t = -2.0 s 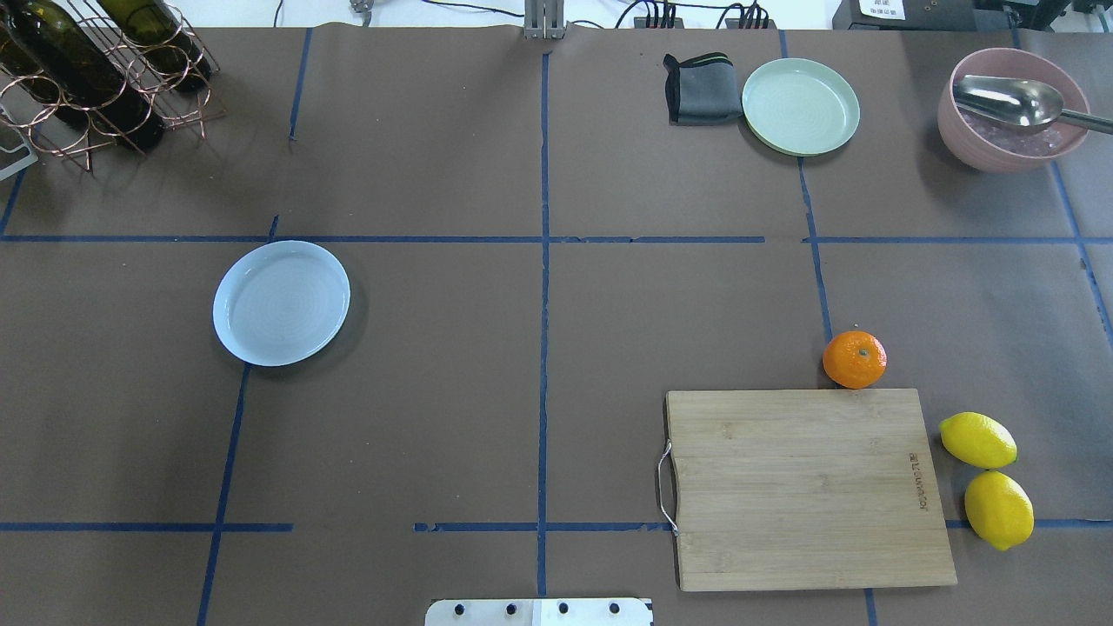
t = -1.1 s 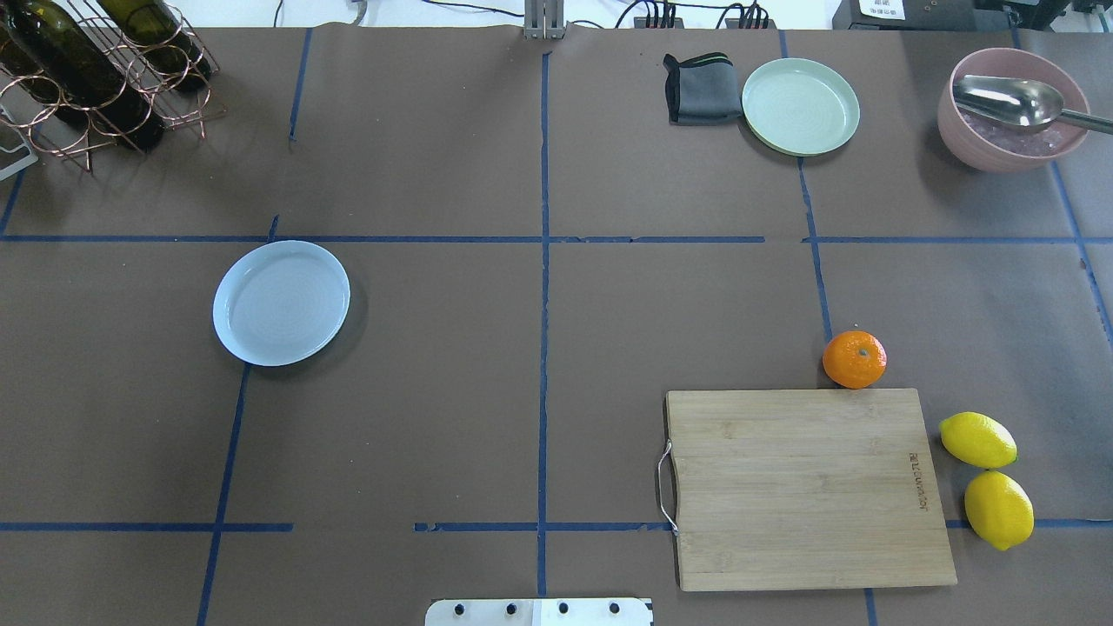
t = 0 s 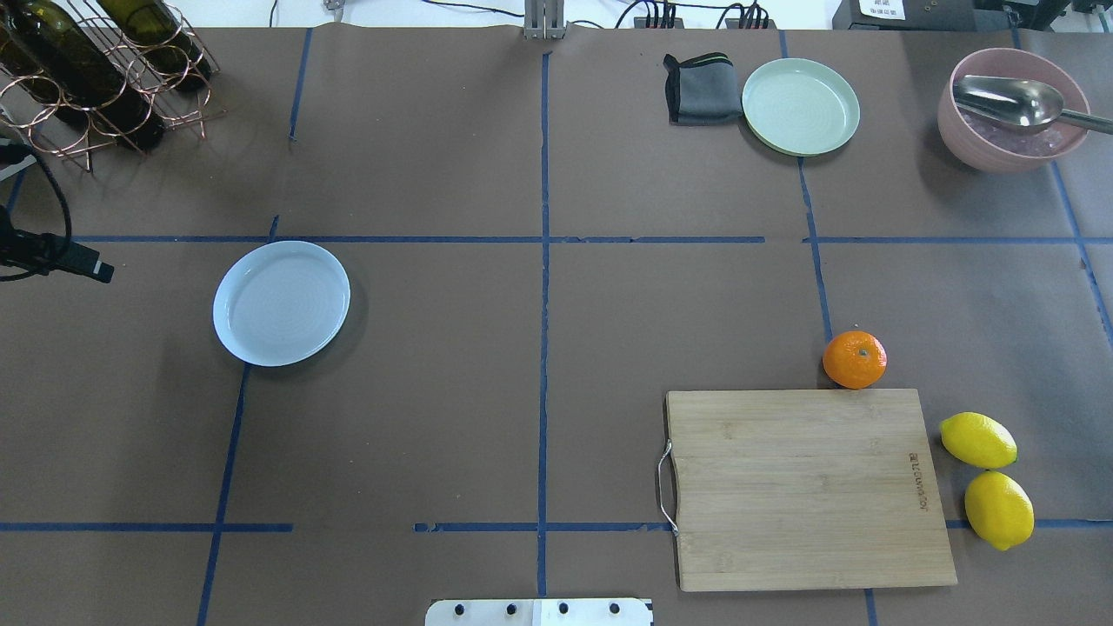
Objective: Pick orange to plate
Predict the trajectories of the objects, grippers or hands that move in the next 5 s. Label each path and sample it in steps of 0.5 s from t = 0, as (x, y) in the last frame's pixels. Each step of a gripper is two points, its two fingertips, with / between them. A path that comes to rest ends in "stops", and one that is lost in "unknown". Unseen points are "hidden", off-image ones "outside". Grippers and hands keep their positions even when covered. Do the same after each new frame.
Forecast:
light blue plate: (282, 303) (282, 303) (287, 308) (293, 315) (299, 322) (381, 280) (494, 283) (540, 303) (546, 313) stops
robot's left gripper: (53, 269)/(110, 277) (142, 285)/(199, 290) (196, 310)/(250, 315) (211, 318)/(252, 321) (245, 315)/(246, 315) (314, 276)/(315, 276) (427, 287)/(429, 287) (478, 311)/(479, 311) (484, 319)/(487, 319) (478, 310)/(517, 303) (475, 300)/(515, 292)
robot's right gripper: outside outside outside outside outside outside outside (1097, 252)/outside (1052, 261)/(1103, 241) (905, 273)/(959, 257) (816, 316)/(878, 309)

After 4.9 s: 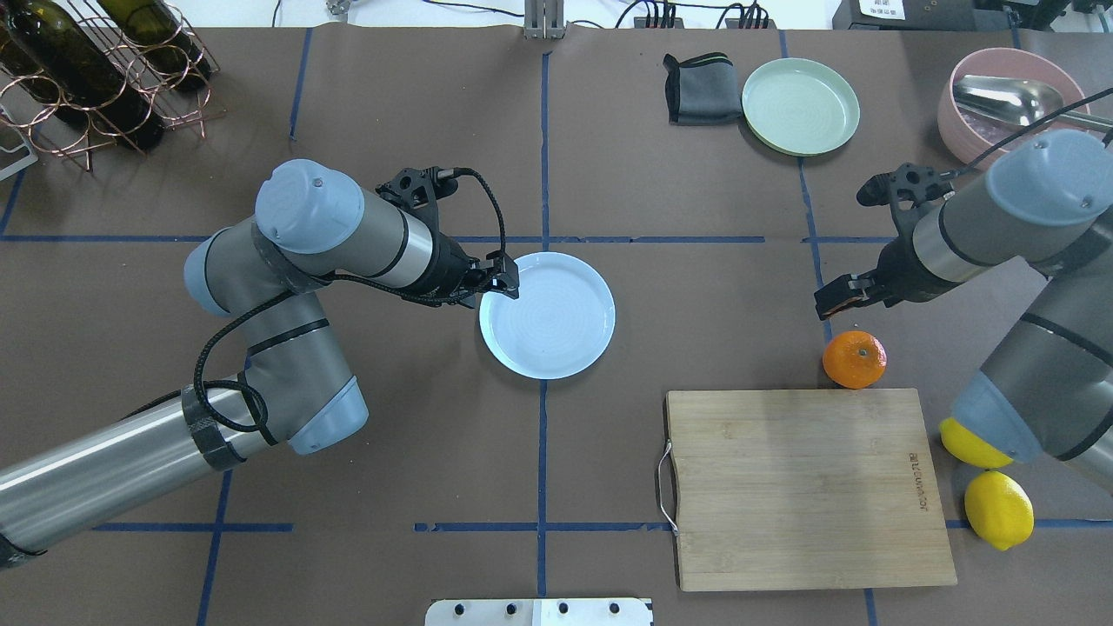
orange: (854, 358) (854, 358) (854, 358) (854, 358) (854, 358) (815, 344) (704, 309) (600, 285) (577, 296) (553, 308) (550, 309)
robot's left gripper: (476, 302)/(516, 294) (475, 299)/(514, 290) (474, 297)/(514, 288) (474, 297)/(513, 288) (474, 296)/(514, 287) (473, 285)/(513, 275) (404, 260)/(444, 251) (341, 260)/(382, 254) stops
robot's right gripper: (823, 311)/(883, 299) (827, 331)/(891, 328) (819, 352)/(882, 346) (821, 355)/(884, 349) (822, 359)/(884, 353) (810, 354)/(861, 350) (662, 290)/(714, 297) (545, 278)/(596, 290) (529, 297)/(578, 308) stops

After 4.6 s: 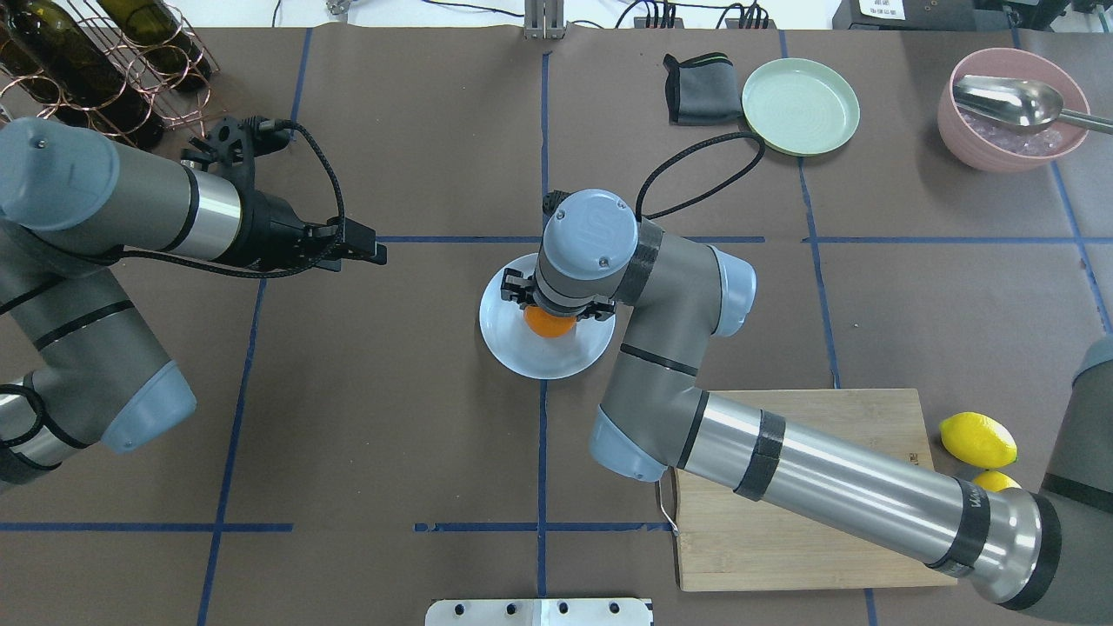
robot's left gripper: (342, 263)/(384, 257) (343, 263)/(385, 257) (340, 260)/(382, 253) (289, 238)/(332, 239) (100, 196)/(142, 212) outside outside outside outside stops
robot's right gripper: (528, 303)/(576, 313) (520, 301)/(580, 314) (549, 286)/(614, 302) (726, 216)/(791, 239) (941, 228)/(1005, 229) outside outside outside outside outside outside

